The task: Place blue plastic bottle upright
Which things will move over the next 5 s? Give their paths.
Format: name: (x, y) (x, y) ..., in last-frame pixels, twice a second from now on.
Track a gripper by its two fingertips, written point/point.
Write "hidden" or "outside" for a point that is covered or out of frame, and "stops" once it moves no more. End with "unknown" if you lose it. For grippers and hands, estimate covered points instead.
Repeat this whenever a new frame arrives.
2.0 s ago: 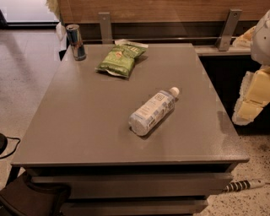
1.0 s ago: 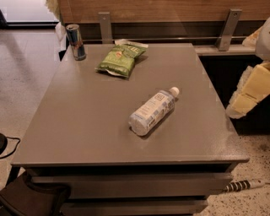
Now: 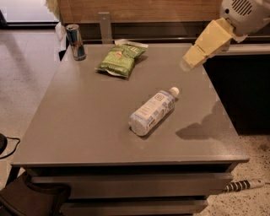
robot gripper with yellow fingers: (184, 67)/(224, 49) (157, 60)/(219, 49) (144, 56)/(213, 51) (134, 55)/(204, 57) (120, 59)/(188, 70) (122, 66)/(185, 91) (127, 76)/(190, 110) (125, 73)/(186, 109) (117, 73)/(176, 109) (118, 79)/(175, 111) (126, 85)/(181, 113)

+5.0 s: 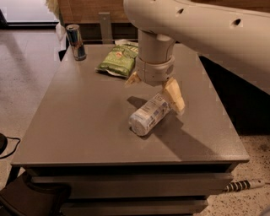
clear plastic bottle with blue and white label: (153, 112) (153, 112) (153, 112) (153, 111) (152, 111) (164, 94) (178, 76) (188, 64) (192, 51) (192, 44) (191, 43)
robot gripper with yellow fingers: (126, 85)/(181, 113) (135, 89)/(177, 112) (145, 93)/(174, 111) (151, 96)/(171, 110) (151, 94)/(170, 110) (161, 80)/(181, 94) (174, 62)/(194, 78) (184, 47)/(204, 63) (187, 32)/(206, 48) (186, 26)/(201, 40) (183, 26)/(196, 36)

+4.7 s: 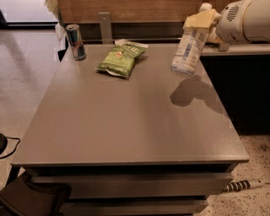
clear plastic bottle with blue and white label: (192, 43) (191, 43) (189, 44) (187, 46) (185, 48) (181, 56) (176, 64) (172, 71) (169, 78) (165, 88) (163, 91)
robot gripper with yellow fingers: (185, 25)/(199, 38) (182, 26)/(195, 36) (180, 30)/(191, 33) (177, 34)/(188, 31) (175, 39)/(184, 30) (170, 50)/(180, 38) (166, 60)/(176, 47) (162, 69)/(171, 54) (158, 77)/(168, 61) (155, 86)/(165, 69) (153, 89)/(163, 73)

